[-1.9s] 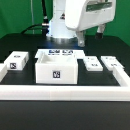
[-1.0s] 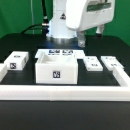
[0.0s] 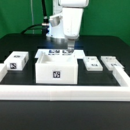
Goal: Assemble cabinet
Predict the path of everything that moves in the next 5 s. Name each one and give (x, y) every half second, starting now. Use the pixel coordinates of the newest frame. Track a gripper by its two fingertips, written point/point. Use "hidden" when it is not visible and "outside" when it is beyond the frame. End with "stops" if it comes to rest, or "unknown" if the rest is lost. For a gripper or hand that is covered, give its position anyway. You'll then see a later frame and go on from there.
white cabinet body: (57, 68) (57, 68) (57, 68) (57, 68) (57, 68) (54, 67) (54, 67) (61, 69) (72, 72) (89, 75) (99, 76)
gripper: (71, 51)/(72, 45) (69, 52)/(69, 46) (68, 56)/(68, 50) (66, 61)/(67, 54) (67, 62)/(68, 56) (67, 59)/(67, 59) (67, 59)/(67, 59) (71, 60)/(71, 60) (78, 63)/(78, 63) (95, 66)/(94, 66) (107, 67)/(107, 67)

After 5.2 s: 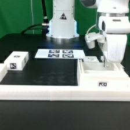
white cabinet door: (112, 63) (112, 63) (112, 63) (112, 63) (112, 63) (112, 63) (112, 63) (112, 63) (112, 63) (110, 62) (106, 58)
gripper: (107, 68)/(107, 67) (109, 71)/(105, 64) (110, 69)/(105, 60) (110, 55)/(106, 49) (111, 55)/(107, 49) (115, 58)/(110, 51) (113, 63)/(109, 56) (112, 64)/(109, 58) (110, 62)/(110, 61) (110, 62)/(110, 61) (105, 52)/(104, 52)

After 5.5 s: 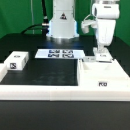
white cabinet body: (102, 77) (101, 77) (101, 77) (100, 77) (99, 77) (99, 77) (98, 76) (98, 76) (99, 77) stops
white cabinet door: (103, 55) (103, 56) (103, 57) (103, 58) (102, 59) (102, 61) (105, 65) (106, 67) (107, 69) stops
gripper: (100, 52)/(100, 51) (99, 52)/(98, 51) (102, 52)/(102, 52) (100, 54)/(100, 53) (98, 56)/(98, 55) (98, 57)/(98, 56) (101, 62)/(100, 61) (102, 65)/(102, 64) (103, 66)/(103, 64) (105, 70)/(101, 61) (104, 65)/(100, 56)

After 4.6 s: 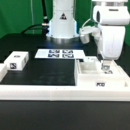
white cabinet door: (93, 63) (93, 63) (93, 63) (93, 63) (93, 63) (93, 63) (93, 63) (93, 63) (92, 63) (92, 62) (89, 57)
gripper: (105, 70)/(101, 61) (104, 61)/(99, 53) (102, 51)/(98, 44) (101, 51)/(97, 45) (96, 53)/(93, 46) (94, 56)/(91, 49) (95, 61)/(92, 54) (93, 64)/(92, 58) (93, 61)/(92, 60) (93, 61)/(92, 60) (90, 51)/(90, 51)

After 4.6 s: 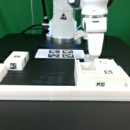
white cabinet body: (99, 77) (99, 77) (99, 77) (101, 77) (103, 77) stops
white cabinet door: (107, 69) (107, 69) (107, 69) (109, 69) (112, 69) stops
white cabinet door: (92, 62) (88, 56) (84, 53) (84, 54) (86, 56) (87, 54) (88, 54) (88, 55) (88, 57) (89, 61) (90, 64)
gripper: (92, 59)/(92, 59) (89, 51)/(89, 50) (84, 50)/(84, 50) (85, 52)/(85, 52) (86, 54)/(86, 53) (88, 52)/(88, 51) (89, 51)/(89, 50) (89, 53)/(89, 52) (89, 53)/(89, 52) (87, 54)/(87, 53) (88, 60)/(87, 59)

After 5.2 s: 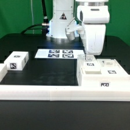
white cabinet door: (90, 63) (89, 66) (90, 69) stops
gripper: (88, 60)/(88, 60) (87, 64)/(87, 63) (88, 67)/(88, 66) (89, 70)/(87, 63) (90, 70)/(86, 60) (89, 53)/(91, 47) (85, 53)/(100, 49) (88, 52)/(114, 51) (82, 53)/(107, 55) (82, 57)/(107, 58) (79, 61)/(103, 62)

